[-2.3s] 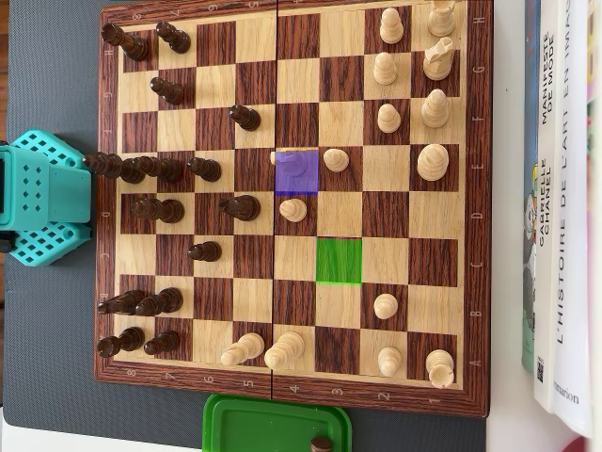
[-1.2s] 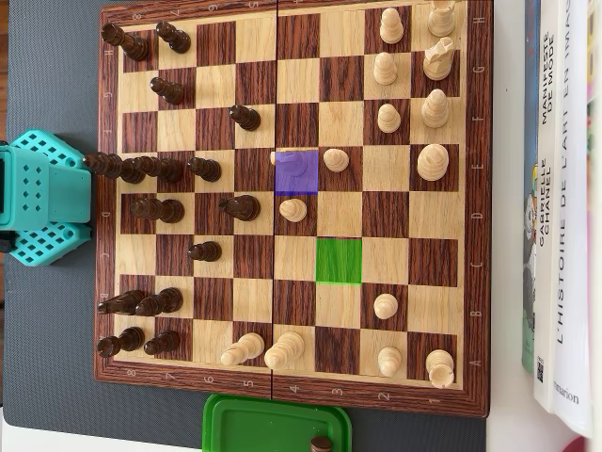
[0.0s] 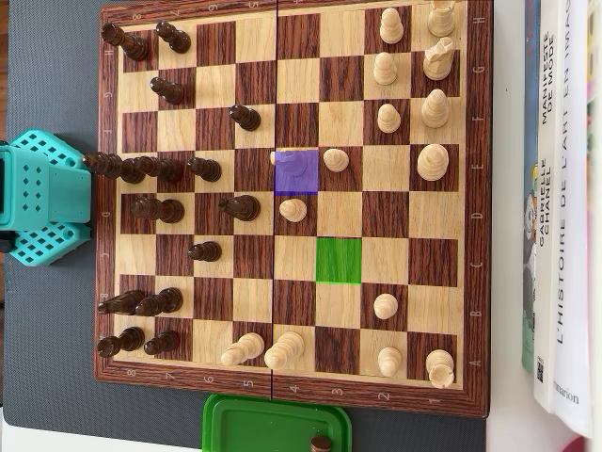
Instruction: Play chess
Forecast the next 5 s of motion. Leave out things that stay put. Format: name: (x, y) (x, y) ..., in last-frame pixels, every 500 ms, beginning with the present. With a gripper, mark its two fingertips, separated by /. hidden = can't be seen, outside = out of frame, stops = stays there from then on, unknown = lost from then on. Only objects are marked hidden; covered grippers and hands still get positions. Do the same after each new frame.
gripper: outside outside outside outside outside (149, 122)/(145, 157) (227, 142)/(228, 166) (223, 126)/(224, 147) (232, 124)/(234, 145) (255, 132)/(256, 152) (279, 136)/(280, 155)

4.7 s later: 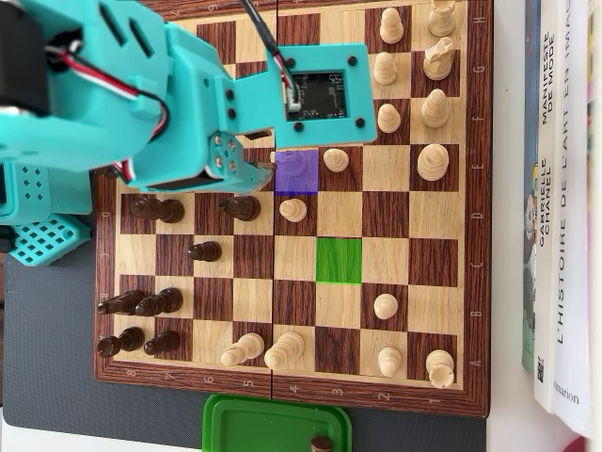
white chess knight: (292, 163) (292, 163) (292, 163) (292, 163) (292, 163) (291, 162) (291, 160) (289, 158) (282, 153) hidden hidden
gripper: (263, 136)/(264, 155) (280, 141)/(281, 161) (280, 147)/(281, 165) (283, 146)/(284, 164) (283, 146)/(284, 164) (286, 148)/(287, 166) (285, 148)/(285, 150) (287, 144)/(287, 146) (287, 152)/(287, 154) (287, 199)/(287, 201) (320, 227)/(320, 229)

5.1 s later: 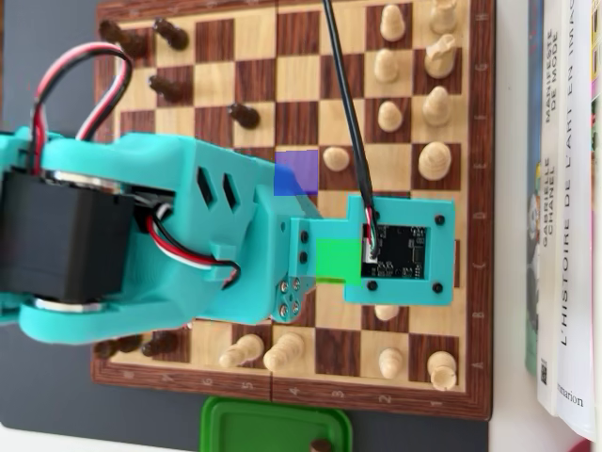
gripper: (323, 236)/(323, 238) (331, 258)/(331, 260) (329, 256)/(329, 258) (329, 256)/(329, 258) (329, 256)/(328, 267) (330, 252)/(329, 273) (322, 243)/(321, 266) (297, 241)/(296, 267) (305, 200)/(304, 231) (278, 122)/(276, 167) outside

